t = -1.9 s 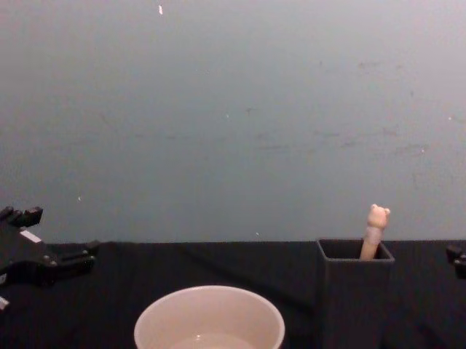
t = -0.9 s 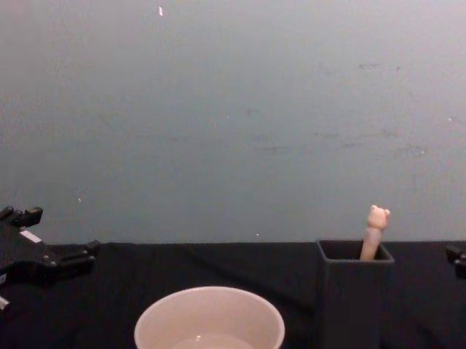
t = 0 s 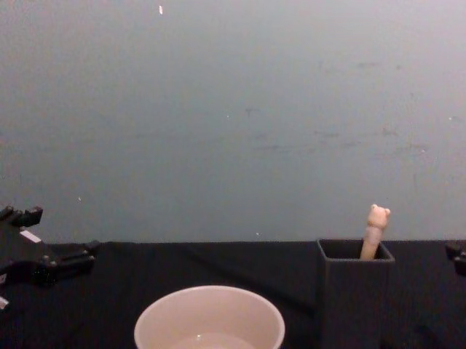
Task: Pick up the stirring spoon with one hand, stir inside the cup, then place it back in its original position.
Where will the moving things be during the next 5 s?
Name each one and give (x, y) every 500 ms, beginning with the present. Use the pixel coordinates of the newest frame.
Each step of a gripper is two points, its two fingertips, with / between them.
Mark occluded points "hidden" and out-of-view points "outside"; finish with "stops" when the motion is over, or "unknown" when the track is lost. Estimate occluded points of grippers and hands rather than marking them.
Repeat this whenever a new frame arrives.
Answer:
spoon with bear-shaped handle: (363, 273) (363, 273) (363, 273) (363, 273) (363, 273) (363, 273) (365, 274) (365, 258) (347, 214) (323, 165) (290, 163)
robot's right gripper: (455, 250)/outside (441, 237)/outside (390, 230)/(435, 221) (350, 225)/(395, 216) (347, 224)/(392, 213) (352, 222)/(385, 214) (365, 219)/(377, 217) (365, 208)/(375, 205) (379, 117)/(389, 115) (368, 50)/(378, 49) (283, 81)/(293, 78)

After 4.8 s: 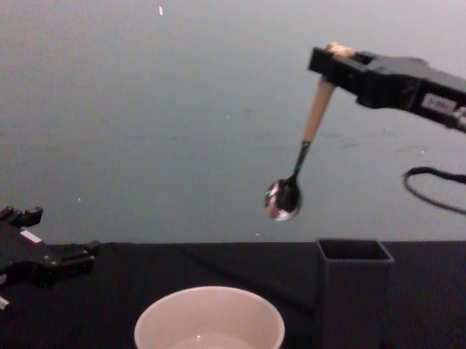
spoon with bear-shaped handle: (309, 135) (261, 203) (224, 261) (215, 281) (228, 283) (226, 295) (224, 300) (235, 292) (241, 291) (228, 308) (213, 294)
robot's right gripper: (317, 60)/(327, 58) (248, 132)/(257, 126) (214, 196)/(223, 187) (198, 224)/(208, 214) (215, 223)/(224, 213) (221, 233)/(229, 221) (188, 232)/(198, 221) (208, 217)/(218, 208) (233, 229)/(242, 219) (211, 250)/(220, 238) (198, 231)/(208, 221)

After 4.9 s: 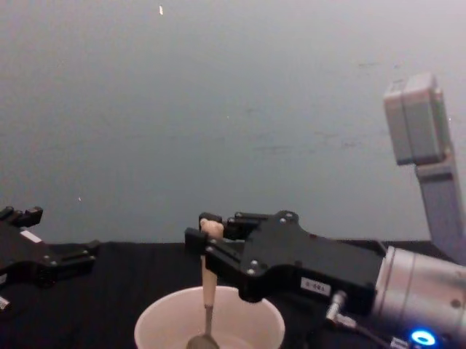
spoon with bear-shaped handle: (209, 297) (228, 285) (234, 299) (233, 306) (224, 290) (226, 283) (243, 292) (232, 294) (202, 291) (209, 285) (215, 284)
robot's right gripper: (194, 236)/(204, 225) (214, 224)/(224, 215) (239, 238)/(248, 227) (205, 249)/(215, 237) (197, 222)/(207, 213) (211, 219)/(222, 210) (237, 226)/(246, 217) (221, 243)/(231, 232) (186, 229)/(197, 219) (199, 225)/(210, 217) (205, 224)/(215, 215)

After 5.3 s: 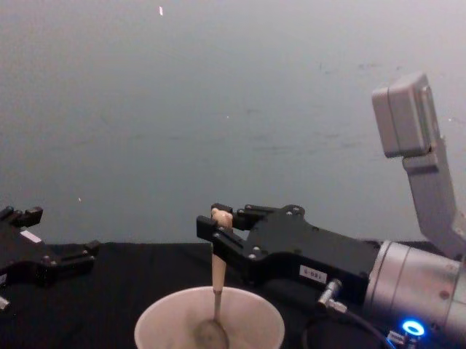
spoon with bear-shaped handle: (218, 284) (250, 218) (283, 153) (348, 130) (371, 170) (364, 208) (358, 238) (355, 261) (358, 271) (358, 273) (368, 272)
robot's right gripper: (205, 224)/(216, 215) (222, 173)/(233, 166) (285, 78)/(296, 75) (354, 55)/(365, 53) (372, 97)/(383, 94) (364, 138)/(375, 136) (357, 172)/(368, 170) (352, 200)/(363, 197) (355, 213)/(366, 210) (354, 215)/(366, 212) (342, 216)/(373, 209)

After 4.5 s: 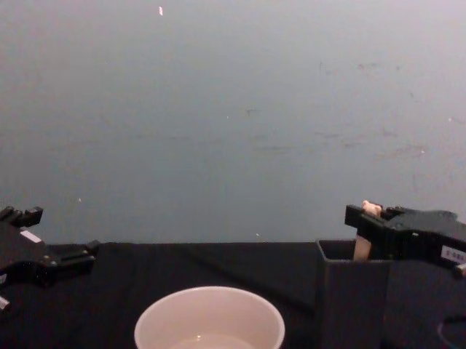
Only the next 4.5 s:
spoon with bear-shaped handle: (358, 273) (368, 272) stops
robot's right gripper: (354, 215)/(366, 212) (342, 216)/(373, 209) (332, 219)/(384, 207) (391, 98)/(449, 97) (418, 213)/outside (413, 261)/outside stops

